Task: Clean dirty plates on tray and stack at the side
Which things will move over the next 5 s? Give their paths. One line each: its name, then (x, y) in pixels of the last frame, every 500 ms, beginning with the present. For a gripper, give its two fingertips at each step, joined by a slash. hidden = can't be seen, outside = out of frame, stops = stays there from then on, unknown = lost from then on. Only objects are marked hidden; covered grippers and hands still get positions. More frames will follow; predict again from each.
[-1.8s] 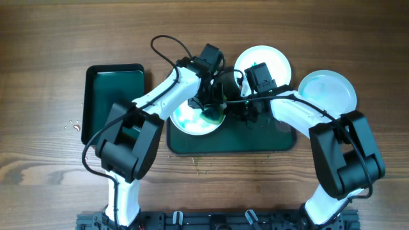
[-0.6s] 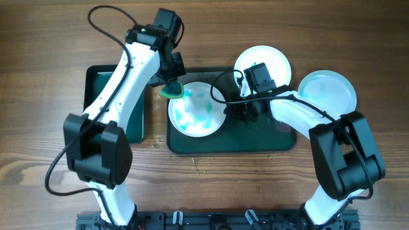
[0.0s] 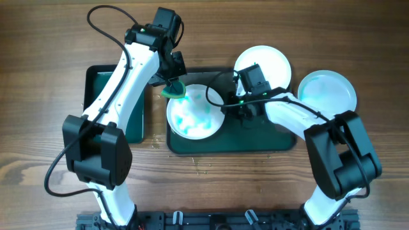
white plate: (196, 112) (203, 106) (231, 95) (243, 83) (246, 79) (247, 86) (273, 97) (315, 92) (320, 94) (326, 96) (327, 96)
robot's right gripper: (222, 110)/(223, 110) (232, 111)/(233, 111) (264, 95)/(264, 95) (269, 88)/(269, 88) (269, 81)/(269, 81) (264, 90)/(264, 90) (298, 93)/(299, 93) (362, 114)/(362, 114) (354, 106)/(361, 115) (314, 67)/(324, 73) (293, 73)/(301, 76)

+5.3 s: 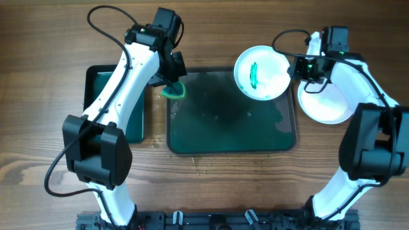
green sponge: (174, 90) (174, 90) (174, 90) (174, 90) (174, 90) (182, 92) (197, 102) (205, 109) (213, 114) (219, 112) (206, 111)
white plate: (263, 73) (264, 73) (264, 73) (262, 74) (250, 87) (231, 99) (222, 104) (220, 108) (220, 108) (220, 105) (220, 104)
robot's left gripper: (172, 80)/(172, 79) (172, 80)/(172, 80) (172, 80)/(172, 79) (172, 80)/(172, 80) (172, 80)/(172, 79) (180, 80)/(180, 80) (203, 90)/(203, 90) (204, 103)/(204, 103) (221, 111)/(221, 111) (220, 107)/(220, 107) (205, 105)/(205, 105)
robot's right gripper: (287, 70)/(294, 71) (282, 71)/(288, 72) (290, 61)/(297, 62) (289, 73)/(290, 73) (277, 89)/(277, 89) (256, 108)/(256, 108) (246, 111)/(246, 111) stops

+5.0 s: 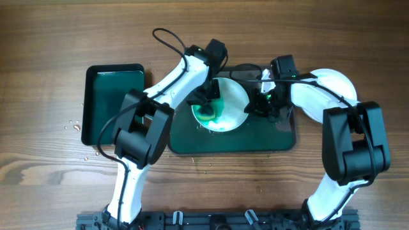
green sponge: (206, 111) (220, 112) (212, 113) (214, 112) (231, 112) (220, 111) (201, 109) (194, 105) (189, 104) (188, 101) (188, 100)
white plate: (220, 104) (222, 104) (219, 105) (219, 105) (220, 105) (219, 106) (217, 107) (219, 107) (224, 107) (252, 98) (265, 87)
robot's left gripper: (205, 105)/(205, 105) (222, 106)/(222, 106) (214, 105)/(214, 105) (211, 105)/(212, 105) (233, 108)/(233, 108) (218, 107)/(218, 107) (196, 103)/(197, 103) (194, 99)/(194, 99) (190, 95)/(190, 95) (188, 92)/(188, 92) (188, 91)/(188, 91)
robot's right gripper: (246, 112)/(246, 112) (247, 111)/(247, 111) (246, 112)/(246, 112) (245, 112)/(245, 112) (245, 112)/(246, 112) (244, 113)/(244, 113) (244, 113)/(244, 113) (243, 113)/(244, 113) (247, 113)/(247, 113) (283, 99)/(283, 99) (298, 90)/(299, 90)

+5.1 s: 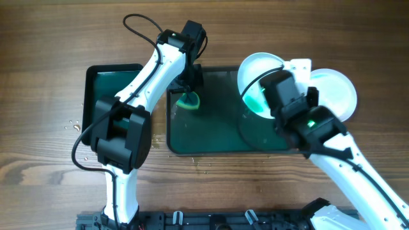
green sponge: (188, 100) (188, 100) (188, 100) (188, 100) (188, 100) (185, 100) (154, 95) (122, 98) (122, 111) stops
white plate: (266, 86) (276, 76) (270, 83) (273, 93) (307, 95) (328, 96) stops
robot's left gripper: (188, 91)/(188, 91) (188, 91)/(188, 91) (188, 91)/(188, 91) (188, 91)/(188, 91) (188, 91)/(188, 91) (188, 92)/(188, 92) (149, 84)/(149, 84) (114, 89)/(114, 89) (107, 108)/(131, 100) (103, 104)/(133, 94) (103, 104)/(133, 94)
robot's right gripper: (298, 89)/(298, 89) (301, 82)/(302, 82) (302, 79)/(302, 79) (302, 92)/(302, 92) (360, 104)/(361, 105) (349, 107)/(355, 115) (322, 83)/(340, 99) (303, 83)/(325, 96) (301, 87)/(323, 100) (306, 92)/(333, 103) (304, 112)/(332, 120)

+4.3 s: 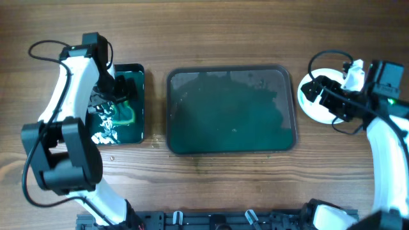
robot's left gripper: (106, 110)/(135, 100) (103, 104)/(133, 94) (103, 104)/(133, 94) (104, 104)/(134, 93) (104, 104)/(134, 93) (104, 104)/(134, 93) (104, 104)/(134, 93) (104, 104)/(134, 93) (104, 104)/(134, 93) (104, 104)/(134, 93) (82, 91)/(117, 79)
robot's right gripper: (303, 88)/(326, 101) (304, 110)/(333, 118) (301, 111)/(330, 114) (286, 117)/(312, 94) (285, 119)/(310, 95) (276, 125)/(308, 99) (277, 117)/(309, 105) (275, 125)/(306, 115) stops

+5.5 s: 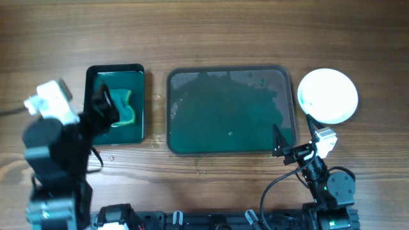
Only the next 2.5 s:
robot's left gripper: (65, 99)/(103, 86) (84, 120)/(118, 112) (87, 119)/(121, 113) (97, 126)/(128, 120) stops

